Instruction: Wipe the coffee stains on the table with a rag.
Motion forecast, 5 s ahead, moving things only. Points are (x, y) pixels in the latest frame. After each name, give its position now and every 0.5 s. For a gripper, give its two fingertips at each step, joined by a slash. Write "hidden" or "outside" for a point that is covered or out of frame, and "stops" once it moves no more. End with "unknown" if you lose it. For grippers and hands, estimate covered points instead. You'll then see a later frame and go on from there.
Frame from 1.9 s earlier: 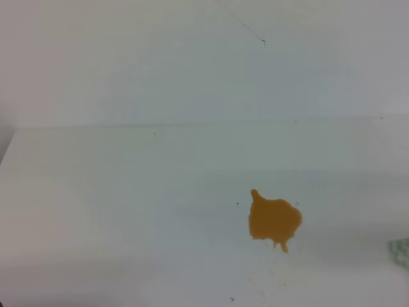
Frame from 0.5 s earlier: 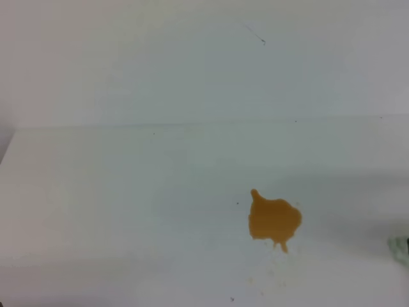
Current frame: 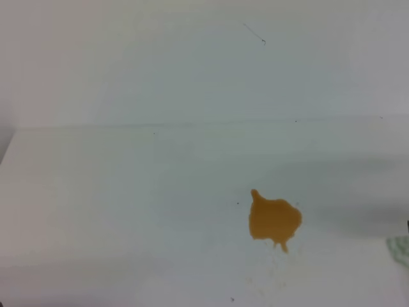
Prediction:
green and white wavy-striped rag: (400, 250) (401, 251) (398, 262) (328, 230) (310, 241) (293, 232) (284, 228) (281, 240) (288, 245) (305, 242) (333, 217)
robot's right gripper: outside outside outside (326, 187)/(329, 186) (286, 206)/(289, 205) (270, 193)/(273, 193) (262, 196)/(264, 196) (248, 218)/(251, 217) (262, 225)/(264, 224) (292, 210)/(295, 210) (302, 174)/(305, 174)

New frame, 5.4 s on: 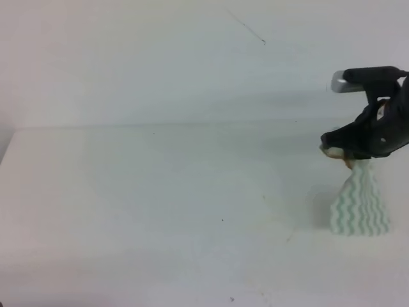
green and white wavy-striped rag: (359, 195) (366, 214) (373, 233) (375, 240) stops
robot's right gripper: (350, 152)/(352, 152) (383, 182)/(386, 181) (374, 196)/(387, 195) (362, 170)/(401, 165) outside outside outside outside outside outside outside

